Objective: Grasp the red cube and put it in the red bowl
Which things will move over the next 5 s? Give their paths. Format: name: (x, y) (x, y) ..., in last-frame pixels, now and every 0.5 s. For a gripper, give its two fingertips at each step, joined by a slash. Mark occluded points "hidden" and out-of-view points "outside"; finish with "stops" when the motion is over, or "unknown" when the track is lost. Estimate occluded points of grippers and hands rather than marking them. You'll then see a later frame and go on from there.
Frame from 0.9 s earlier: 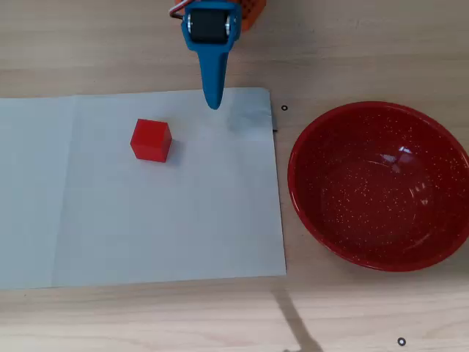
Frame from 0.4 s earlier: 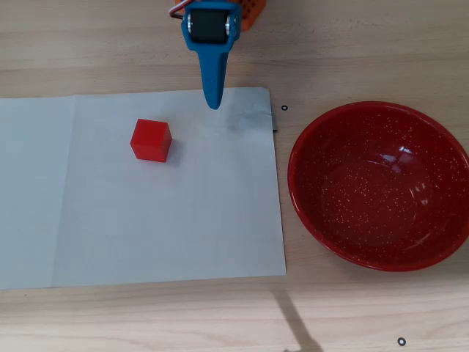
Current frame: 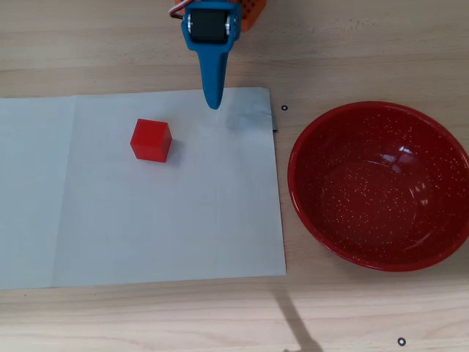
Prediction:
red cube: (151, 141) (151, 141) (151, 141) (151, 141) (151, 141) (151, 141) (151, 141) (148, 149) (147, 151) (151, 146) (145, 121)
blue robot gripper: (214, 109)/(215, 103) (205, 87)/(207, 83) (177, 56)/(181, 44) (157, 88)/(172, 53) (140, 127)/(164, 76) (135, 161)/(161, 101) (137, 183)/(160, 121) (141, 198)/(158, 135) (142, 196)/(157, 138) (140, 173)/(153, 137) (129, 145)/(143, 111)

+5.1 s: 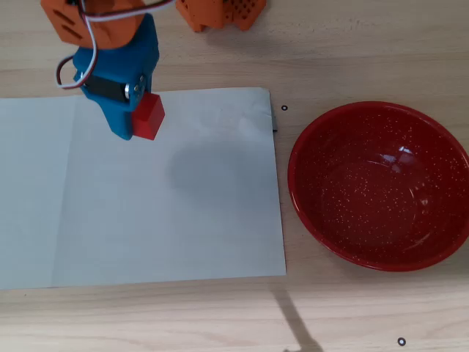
red cube: (143, 115) (229, 95) (352, 79) (372, 167) (369, 204) stops
blue robot gripper: (127, 139)/(141, 105) (217, 127)/(226, 89) (349, 113)/(338, 74) (382, 166)/(357, 132) (363, 148)/(352, 137) (289, 81)/(287, 77) (235, 58)/(234, 54) (221, 96)/(222, 90) (222, 114)/(222, 108) (222, 111)/(222, 105) (222, 109)/(222, 103)

